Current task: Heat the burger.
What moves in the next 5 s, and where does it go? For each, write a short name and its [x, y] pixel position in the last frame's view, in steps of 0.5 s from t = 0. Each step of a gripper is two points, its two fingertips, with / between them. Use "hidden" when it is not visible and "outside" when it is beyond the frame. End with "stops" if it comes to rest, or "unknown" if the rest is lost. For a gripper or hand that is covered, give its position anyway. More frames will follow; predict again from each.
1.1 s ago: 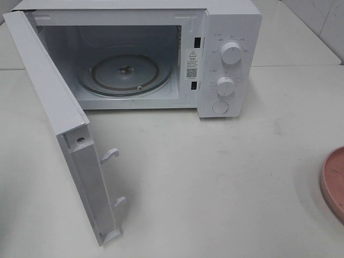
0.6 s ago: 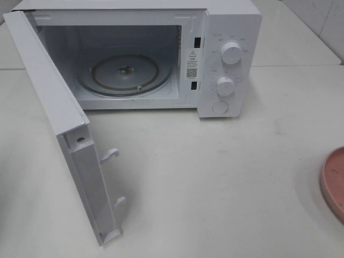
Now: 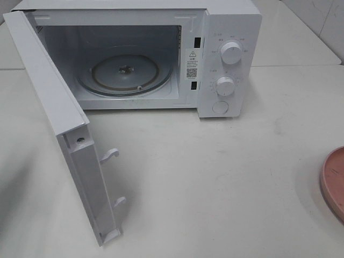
white microwave door: [67, 121] [67, 121] [98, 103] [112, 79] [113, 67] [112, 64] stops
black robot gripper: outside [19, 95]/[20, 130] [60, 80]/[71, 110] [102, 66]/[123, 91] [131, 55]/[159, 77] [150, 55]/[177, 74] [170, 82]/[189, 100] [193, 118]/[202, 134] [159, 120]/[167, 144] [86, 100]/[101, 140] outside

